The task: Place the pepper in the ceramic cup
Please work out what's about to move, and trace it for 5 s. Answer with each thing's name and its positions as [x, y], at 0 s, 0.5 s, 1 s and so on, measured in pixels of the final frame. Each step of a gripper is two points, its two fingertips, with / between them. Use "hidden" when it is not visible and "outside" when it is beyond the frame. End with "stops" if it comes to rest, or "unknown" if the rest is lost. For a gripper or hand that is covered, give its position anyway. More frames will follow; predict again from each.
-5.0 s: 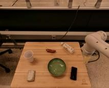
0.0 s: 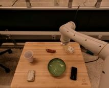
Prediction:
robot's right gripper: [65, 52]/[60, 43] [64, 52]/[59, 42] [63, 51]/[58, 42] [62, 51]/[57, 42] [61, 51]/[56, 42] [60, 51]/[55, 42] [59, 51]/[54, 43] [58, 52]/[53, 43] [58, 52]/[52, 44] [57, 52]/[51, 45] [57, 52]/[50, 45]

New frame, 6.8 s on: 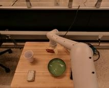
dark red pepper: [51, 51] [51, 51] [51, 51] [51, 51] [51, 52] [51, 50] [50, 47] [48, 46] [45, 46] [42, 47] [39, 47]
robot's right gripper: [55, 55]/[49, 49] [55, 56]/[49, 50] [55, 57]/[49, 50] [54, 57]/[49, 50] [52, 56]/[49, 52] [51, 53]/[51, 52] [50, 50]/[50, 49] [49, 47]/[48, 47] [45, 48]/[45, 47] [42, 48]/[42, 47] [39, 49]/[39, 48]

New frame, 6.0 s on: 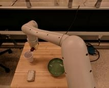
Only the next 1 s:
dark red pepper: [33, 48] [32, 49] [31, 49]
robot's right gripper: [34, 51]/[34, 51] [33, 52]/[32, 51] [32, 52]/[31, 52]

